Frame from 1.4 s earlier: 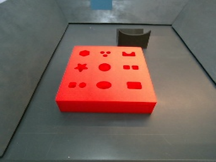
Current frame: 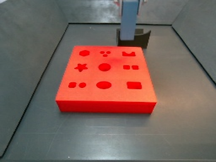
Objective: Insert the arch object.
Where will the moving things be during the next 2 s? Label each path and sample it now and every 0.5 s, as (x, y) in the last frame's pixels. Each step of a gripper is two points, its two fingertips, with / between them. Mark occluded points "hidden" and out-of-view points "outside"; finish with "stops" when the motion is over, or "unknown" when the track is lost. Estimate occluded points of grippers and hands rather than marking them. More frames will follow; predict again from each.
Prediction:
blue arch block: (129, 19) (132, 31) (132, 36) (132, 39) (132, 45)
robot gripper: (120, 16)/(138, 16) (124, 27)/(141, 28) (124, 32)/(142, 33) (124, 36)/(141, 37) (124, 43)/(140, 43)

